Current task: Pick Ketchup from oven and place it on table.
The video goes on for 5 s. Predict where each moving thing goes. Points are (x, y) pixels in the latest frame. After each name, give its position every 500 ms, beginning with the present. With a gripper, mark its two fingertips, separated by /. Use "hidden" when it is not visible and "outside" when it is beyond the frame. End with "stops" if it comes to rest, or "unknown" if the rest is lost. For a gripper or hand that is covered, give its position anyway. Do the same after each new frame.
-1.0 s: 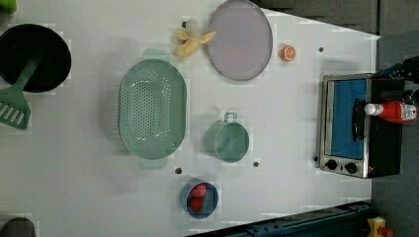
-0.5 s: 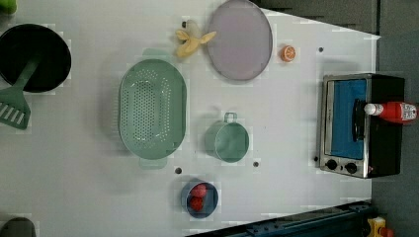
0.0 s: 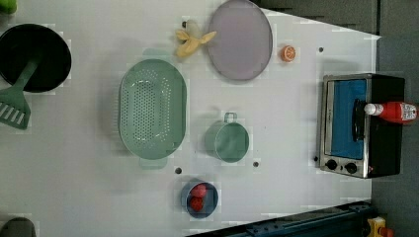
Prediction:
red ketchup bottle: (393, 111) (393, 111) (393, 111) (394, 112) (394, 114) (398, 115) (408, 107) (417, 86) (362, 94) (299, 123) (281, 123)
black robot gripper: outside outside outside outside (404, 103)/(401, 132) (407, 106)/(403, 130) (416, 102)/(412, 129) outside (346, 79)/(362, 105) (292, 110)/(310, 128) (275, 111)/(292, 127)

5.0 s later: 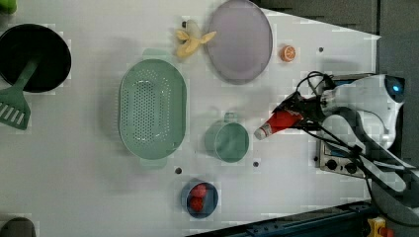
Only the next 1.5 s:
red ketchup bottle: (280, 122) (270, 128) stops
black robot gripper: (274, 111)/(291, 127) (272, 113)/(290, 133) (350, 71)/(362, 98) outside

